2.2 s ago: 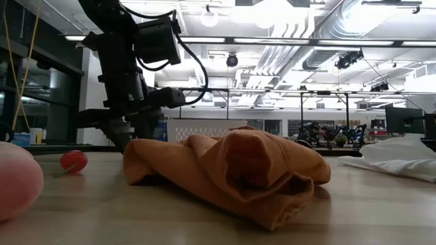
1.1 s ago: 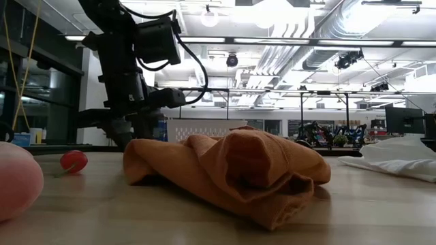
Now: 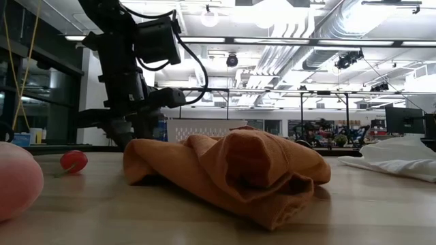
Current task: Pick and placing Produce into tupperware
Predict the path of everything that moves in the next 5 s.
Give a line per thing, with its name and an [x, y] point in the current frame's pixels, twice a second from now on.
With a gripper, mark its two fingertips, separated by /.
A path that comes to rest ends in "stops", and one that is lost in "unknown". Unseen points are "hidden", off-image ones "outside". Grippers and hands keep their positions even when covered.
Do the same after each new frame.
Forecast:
small dark berry: hidden hidden [162, 125] [176, 98] [186, 85] [188, 91] [189, 101] [190, 111] hidden hidden hidden
robot's left gripper: [136, 153]/[148, 150] [138, 151]/[149, 148] [156, 129]/[167, 126] [178, 89]/[187, 86] [186, 79]/[194, 75] [181, 87]/[188, 84] [188, 89]/[194, 86] [189, 108]/[194, 106] [186, 121]/[192, 119] [184, 123]/[191, 121] [187, 117]/[195, 114]
robot's right gripper: outside outside outside outside outside outside outside [358, 6]/[358, 6] [353, 6]/[353, 6] stops

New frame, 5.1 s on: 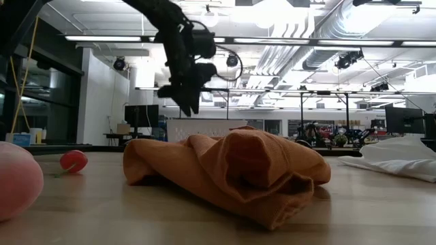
robot's left gripper: [189, 111]/[195, 108] [171, 98]/[174, 96] [163, 87]/[166, 85] [152, 52]/[153, 52] [111, 20]/[111, 19] [62, 38]/[62, 38] [75, 70]/[76, 70] [105, 57]/[106, 56] [99, 49]/[98, 48] [115, 70]/[115, 69] [89, 81]/[88, 81]

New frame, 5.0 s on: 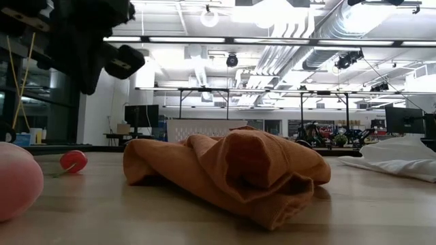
red cherry with stem: [74, 161] [74, 161] [74, 161] [74, 161] [74, 161] [74, 161] [74, 161] [76, 161] [86, 161] [88, 162] [82, 162]
robot's left gripper: [89, 81]/[88, 81] [94, 83]/[79, 81] [84, 103]/[66, 101] [63, 109]/[40, 107] [64, 111]/[40, 110] [73, 130]/[50, 130] [80, 130]/[53, 129] [88, 136]/[59, 136] [105, 143]/[80, 142] [98, 141]/[71, 139] [90, 138]/[62, 135]

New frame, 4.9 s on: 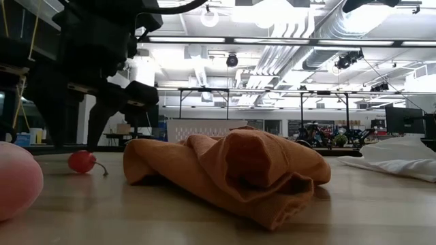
red cherry with stem: [82, 162] [81, 162] [81, 162] [81, 162] [82, 162] [80, 162] [83, 160] [90, 155] [102, 148] [119, 137] [131, 122]
robot's left gripper: [90, 139]/[62, 136] [96, 141]/[68, 138] [98, 143]/[71, 140] [93, 152]/[66, 149] [94, 153]/[66, 151] [93, 152]/[67, 150] [89, 151]/[66, 149] [87, 151]/[66, 149] [116, 129]/[98, 126] [121, 132]/[108, 128] [131, 123]/[120, 120]

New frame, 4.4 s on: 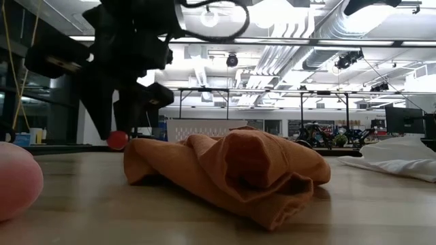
red cherry with stem: [117, 140] [129, 125] [148, 104] [171, 79] [177, 66] [181, 82] [185, 98] [186, 113] hidden hidden hidden
robot's left gripper: [123, 130]/[109, 127] [125, 129]/[113, 126] [154, 93]/[146, 90] [173, 70]/[172, 67] [177, 54]/[178, 51] [174, 59]/[176, 55] [182, 92]/[185, 90] [184, 105]/[187, 104] [188, 114]/[191, 113] [188, 118]/[190, 117] [187, 118]/[191, 117]

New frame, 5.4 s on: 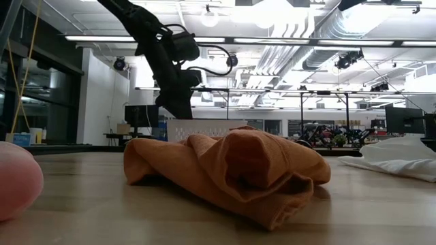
robot's left gripper: [187, 118]/[191, 116] [193, 109]/[196, 107] [199, 86]/[200, 82] [187, 69]/[185, 64] [166, 29]/[163, 21] [136, 10]/[131, 1] outside outside outside outside outside
robot's right gripper: [338, 10]/[338, 10] [338, 10]/[338, 10] [338, 10]/[338, 10] [338, 10]/[338, 10] [338, 10]/[338, 10] [337, 9]/[337, 9] [333, 14]/[333, 14] [329, 20]/[329, 20] [329, 16]/[329, 16] stops

